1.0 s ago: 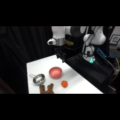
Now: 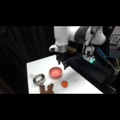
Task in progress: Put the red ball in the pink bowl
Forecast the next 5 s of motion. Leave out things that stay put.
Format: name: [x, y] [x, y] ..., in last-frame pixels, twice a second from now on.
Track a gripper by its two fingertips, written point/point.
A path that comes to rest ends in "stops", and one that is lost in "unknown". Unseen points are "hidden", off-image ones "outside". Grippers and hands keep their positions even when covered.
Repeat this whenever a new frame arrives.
red bumpy ball: [64, 84] [64, 84] [64, 84] [64, 84] [64, 84] [64, 84] [64, 84] [63, 82] [62, 78] [59, 72] [56, 69]
black robot gripper: [59, 64]/[65, 70] [61, 70]/[66, 76] [62, 75]/[68, 81] [63, 78]/[69, 85] [63, 81]/[68, 87] [62, 82]/[66, 87] [63, 84]/[65, 86] [63, 82]/[64, 83] [61, 77]/[63, 79] [58, 72]/[59, 74] [56, 68]/[57, 70]

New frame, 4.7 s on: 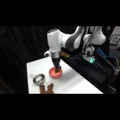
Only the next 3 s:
red bumpy ball: [57, 70] [55, 67] [55, 68] [54, 69] [54, 72] [54, 73] [54, 73]
black robot gripper: [57, 70]/[58, 71] [55, 67]/[56, 68] [54, 68]/[55, 69] [54, 69]/[55, 70] [53, 69]/[55, 71] [52, 66]/[54, 70] [51, 64]/[54, 68]

